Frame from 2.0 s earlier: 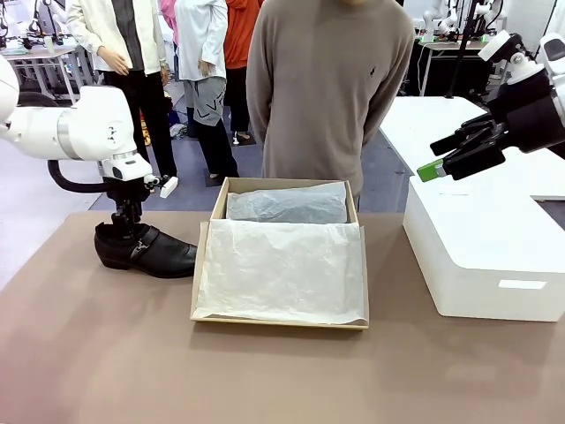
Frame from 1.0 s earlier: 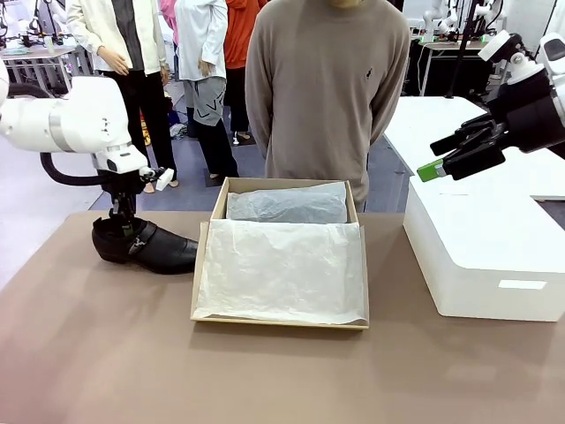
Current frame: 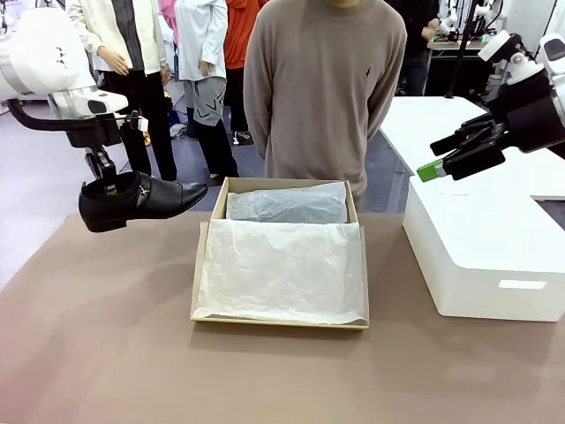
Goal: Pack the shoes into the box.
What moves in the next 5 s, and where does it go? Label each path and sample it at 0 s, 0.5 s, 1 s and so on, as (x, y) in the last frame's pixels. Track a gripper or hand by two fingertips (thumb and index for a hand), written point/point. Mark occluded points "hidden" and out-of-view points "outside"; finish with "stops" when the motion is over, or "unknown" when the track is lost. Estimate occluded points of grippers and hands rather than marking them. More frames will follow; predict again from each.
black leather shoe: (139, 200) (140, 202) (155, 189) (170, 177) (173, 175) (178, 173) (207, 167) (232, 165) (235, 165) (238, 166) (265, 174)
robot's left gripper: (113, 199)/(112, 199) (113, 202)/(113, 202) (123, 185)/(122, 185) (150, 176)/(149, 176) (156, 178)/(154, 178) (158, 178)/(156, 178) (198, 168)/(196, 169) (231, 171)/(229, 171) (229, 171)/(227, 172) (240, 170)/(239, 170) (281, 180)/(280, 181)

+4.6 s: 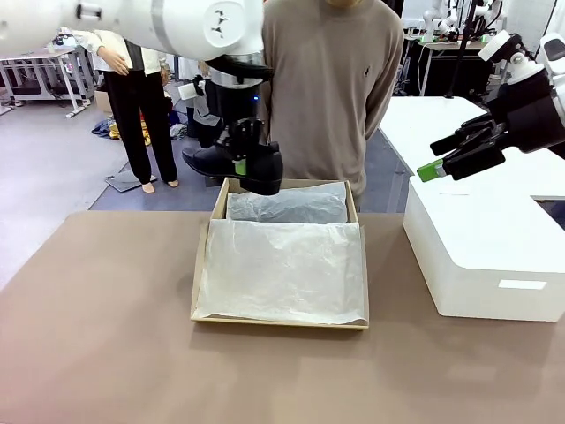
black leather shoe: (238, 166) (269, 177) (288, 190) (289, 190) (292, 185) (291, 191) (292, 201) (293, 206) (293, 208) (290, 226) (289, 235)
white tissue paper: (282, 271) (282, 271) (282, 271) (282, 271) (282, 271) (282, 271) (282, 271) (282, 271) (282, 271) (284, 264) (285, 254)
robot's left gripper: (248, 171)/(246, 172) (287, 182)/(286, 183) (307, 197)/(307, 197) (307, 197)/(306, 198) (311, 191)/(311, 192) (314, 197)/(313, 198) (316, 206)/(316, 207) (317, 211)/(317, 212) (317, 212)/(317, 213) (318, 200)/(317, 210) (313, 174)/(313, 195)

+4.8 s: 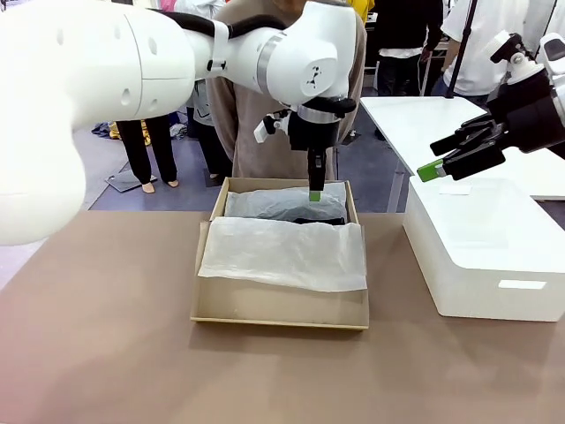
hand on the left: outside outside outside outside outside outside outside outside (266, 179)/(259, 188) (262, 208)/(258, 225) (259, 236)/(256, 262)
hand on the right: outside outside outside outside outside (350, 189)/(352, 196) (308, 218)/(307, 226) (305, 208)/(301, 216) (303, 223)/(305, 233) (306, 234)/(312, 250) (310, 245)/(319, 266)
robot's left gripper: (316, 181)/(315, 199) (317, 174)/(316, 197) (317, 174)/(317, 197) (318, 171)/(311, 193) (290, 161)/(259, 174) (258, 150)/(214, 157) (255, 151)/(211, 158) (253, 156)/(209, 160) (187, 161)/(156, 153) (139, 165)/(130, 156) (131, 173)/(131, 169)

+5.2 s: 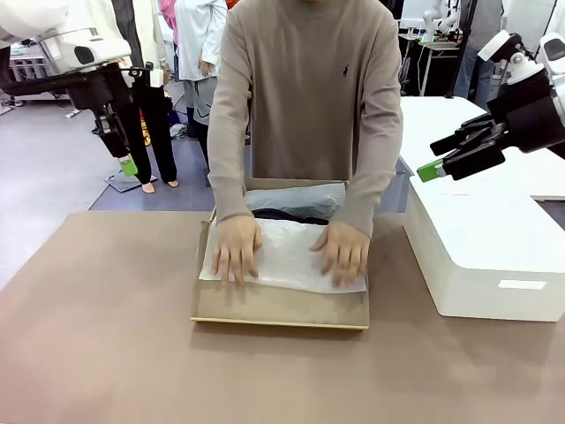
white tissue paper: (285, 254) (285, 219) (286, 204) (286, 207) stops
hand on the left: (258, 247)/(256, 276) (265, 207)/(266, 225) (276, 172)/(259, 191) (280, 146)/(271, 163) (283, 120)/(284, 135) outside outside outside outside outside outside
hand on the right: (312, 249)/(322, 273) (321, 229)/(334, 237) (314, 184)/(315, 192) (331, 158)/(338, 165) (348, 132)/(360, 138) outside outside outside outside outside outside
robot's left gripper: (132, 173)/(132, 172) (130, 173)/(130, 173) (135, 186)/(135, 186) (140, 196)/(140, 196) (143, 200)/(143, 200) (144, 199)/(144, 199) (152, 213)/(152, 213) (169, 233)/(169, 233) (173, 236)/(173, 236) (176, 242)/(176, 242) (181, 256)/(181, 256)

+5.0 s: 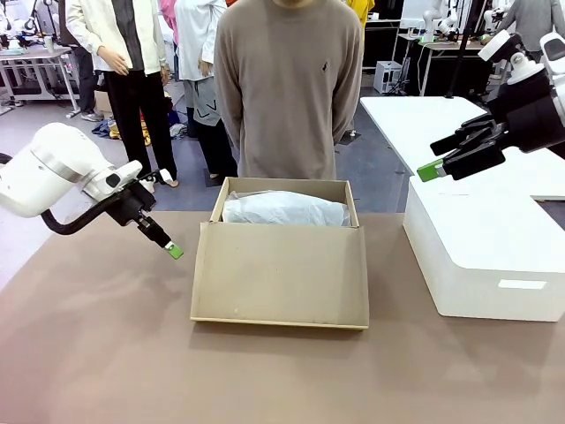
cardboard shoebox lid: (281, 275) (281, 275) (281, 275) (281, 275) (281, 275) (281, 270) (282, 261) (285, 235) (286, 187) (285, 192) (285, 200)
robot's left gripper: (181, 256)/(181, 256) (190, 265)/(190, 265) (195, 269)/(195, 269) (203, 274)/(203, 274) (209, 279)/(209, 279) (208, 277)/(208, 277) (209, 261)/(209, 261) (214, 238)/(214, 238) (219, 217)/(219, 217) (220, 203)/(220, 203) (220, 198)/(220, 198)

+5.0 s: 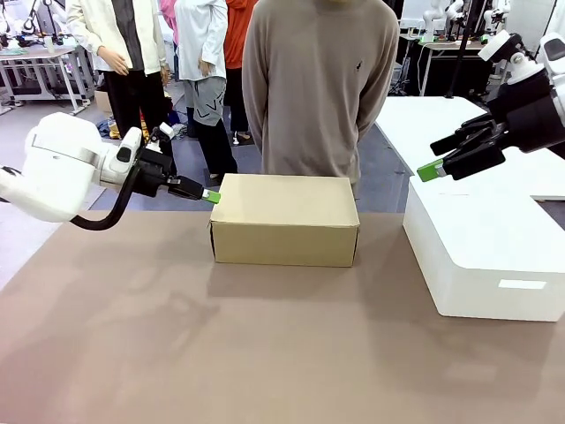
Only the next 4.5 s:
robot's left gripper: (220, 198)/(220, 198) (220, 198)/(220, 198) (220, 198)/(220, 198) (204, 190)/(201, 189) (185, 196)/(173, 186) (179, 190)/(160, 173) (166, 168)/(151, 148) stops
robot's right gripper: (433, 151)/(421, 174) (433, 151)/(421, 174) (433, 151)/(421, 174) (433, 151)/(421, 175) (415, 145)/(400, 167) (366, 140)/(348, 162) (345, 147)/(327, 169) (346, 144)/(328, 167) (335, 149)/(321, 164) (309, 156)/(304, 160)

